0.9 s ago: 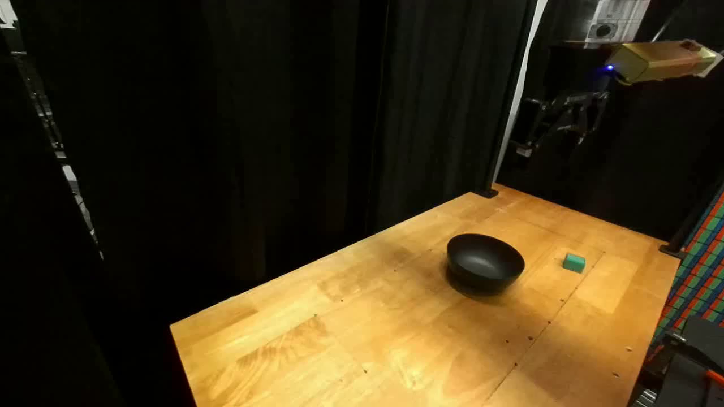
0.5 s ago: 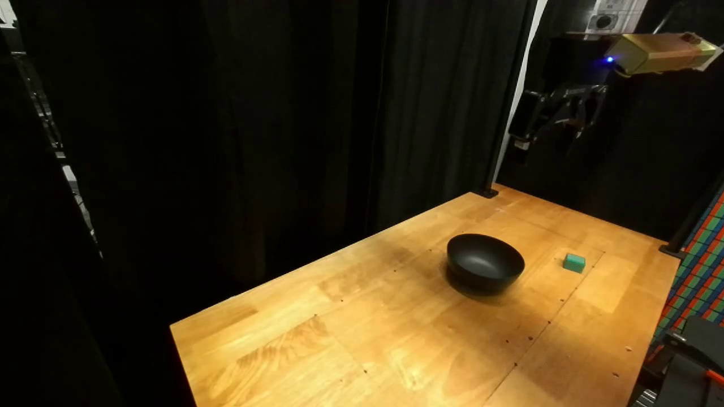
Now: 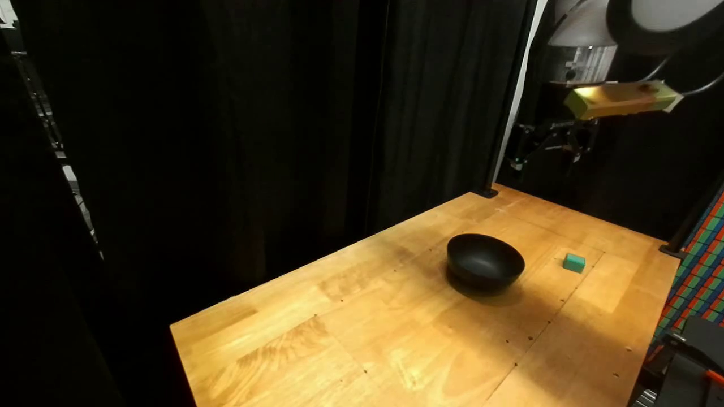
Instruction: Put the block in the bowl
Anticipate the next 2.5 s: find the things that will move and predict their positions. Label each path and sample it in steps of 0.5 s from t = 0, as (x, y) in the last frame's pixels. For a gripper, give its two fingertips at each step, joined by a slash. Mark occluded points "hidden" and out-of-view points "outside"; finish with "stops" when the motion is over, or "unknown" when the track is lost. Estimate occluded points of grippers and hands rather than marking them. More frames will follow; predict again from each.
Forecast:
green block: (574, 262) (574, 262) (574, 262) (564, 253) (552, 243) (543, 235)
black robot gripper: (516, 177)/(567, 175) (541, 220)/(588, 219) (548, 242)/(593, 247) (543, 242)/(581, 248) (537, 239)/(565, 245) (532, 236)/(553, 243)

